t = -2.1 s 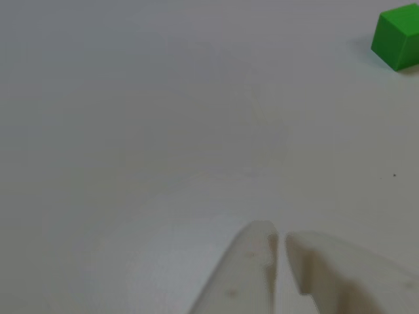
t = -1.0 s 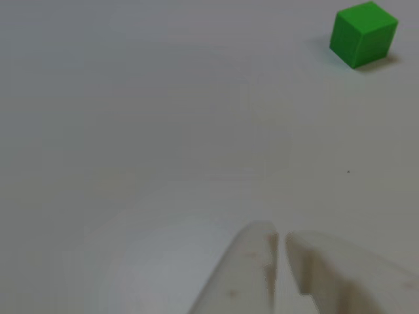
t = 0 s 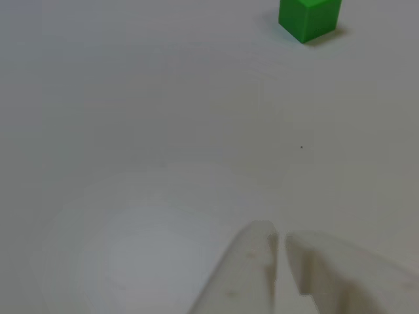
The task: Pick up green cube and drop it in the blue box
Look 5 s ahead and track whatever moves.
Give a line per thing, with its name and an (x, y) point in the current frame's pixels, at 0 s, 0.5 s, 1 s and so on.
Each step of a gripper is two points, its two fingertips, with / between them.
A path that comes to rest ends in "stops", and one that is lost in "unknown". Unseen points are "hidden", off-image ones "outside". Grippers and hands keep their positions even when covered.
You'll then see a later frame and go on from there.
green cube: (310, 10) (305, 46) (308, 108) (313, 175) (244, 250) (242, 278) (244, 296) (249, 200) (268, 167) (268, 168) (266, 171)

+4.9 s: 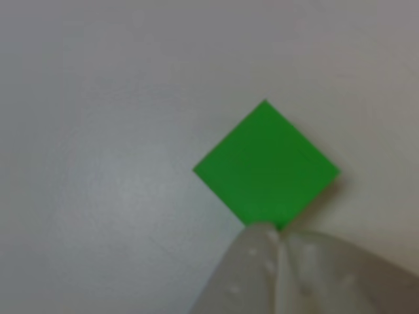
green cube: (266, 171) (266, 171) (266, 171) (266, 170) (283, 169) (352, 178) (366, 217) (371, 212) (381, 238) (392, 250) (388, 238)
white robot gripper: (267, 225)/(292, 235) (267, 225)/(292, 235) (267, 225)/(292, 235) (267, 225)/(395, 224) (267, 225)/(418, 226) stops

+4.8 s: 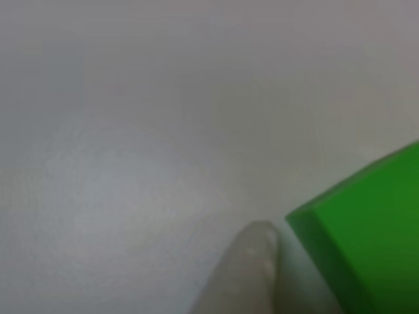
green cube: (397, 245) (375, 228) (357, 215) stops

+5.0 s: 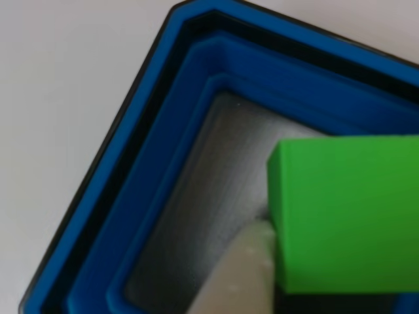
green cube: (356, 215) (307, 270) (266, 310) (261, 291) (299, 229) (370, 140) (385, 120) hidden hidden hidden hidden

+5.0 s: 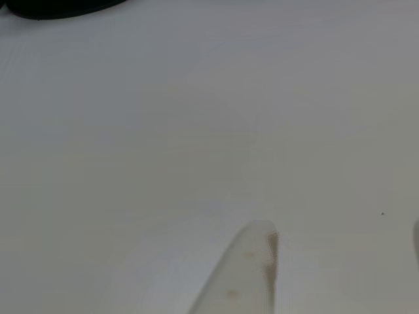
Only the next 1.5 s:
white robot gripper: (267, 225)/(418, 223) (267, 225)/(349, 228) (267, 225)/(344, 229) (267, 225)/(342, 229)

